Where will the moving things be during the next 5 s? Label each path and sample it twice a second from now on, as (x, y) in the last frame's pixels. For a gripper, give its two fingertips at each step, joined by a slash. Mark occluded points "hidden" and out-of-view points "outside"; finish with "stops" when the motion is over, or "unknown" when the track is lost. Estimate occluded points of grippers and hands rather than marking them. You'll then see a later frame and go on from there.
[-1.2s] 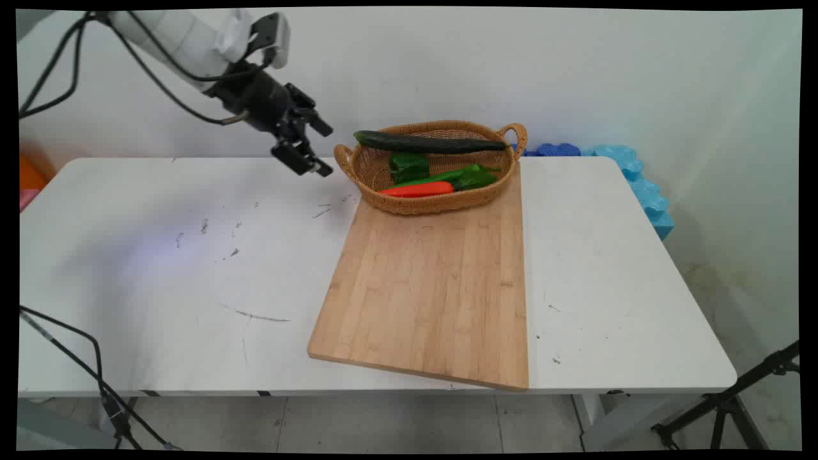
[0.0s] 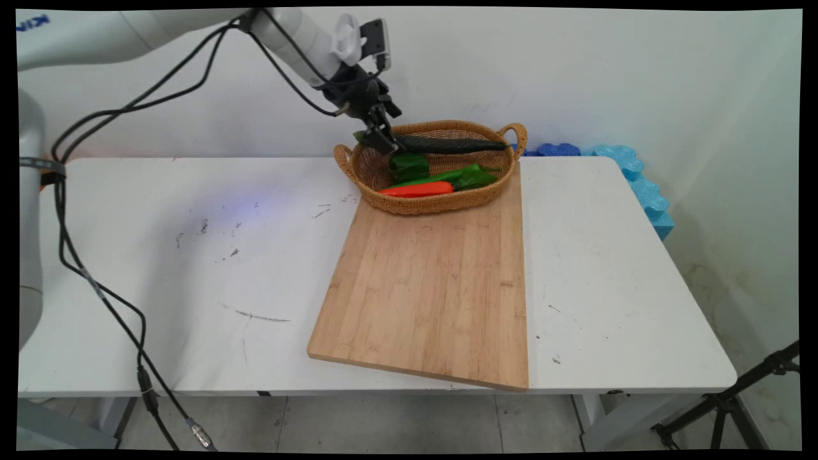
dark green cucumber: (428, 144) (428, 144) (428, 144) (428, 144) (428, 144) (428, 141) (428, 139) (424, 128) (416, 124) (405, 134) (396, 177)
black robot gripper: (396, 149)/(399, 115) (414, 150)/(414, 117) (421, 154)/(421, 122) (426, 157)/(426, 126) (428, 157)/(428, 129) (428, 152)/(428, 131) (428, 147)/(428, 133) (423, 136)/(425, 123) (413, 132)/(419, 119) (402, 141)/(408, 127) (391, 184)/(398, 169)

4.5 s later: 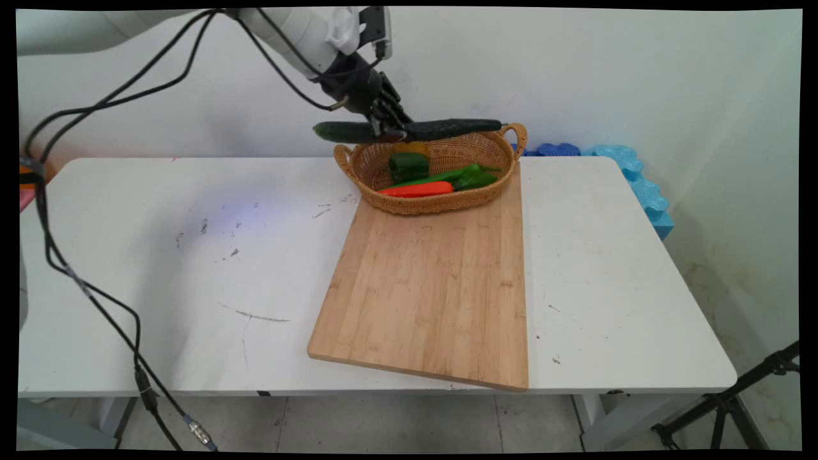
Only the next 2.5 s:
dark green cucumber: (405, 132) (396, 174) (387, 217) (393, 258) (402, 294) (409, 314)
black robot gripper: (403, 138)/(409, 124) (392, 181)/(399, 166) (381, 225)/(389, 208) (387, 266)/(396, 250) (398, 303)/(406, 287) (406, 323)/(414, 307)

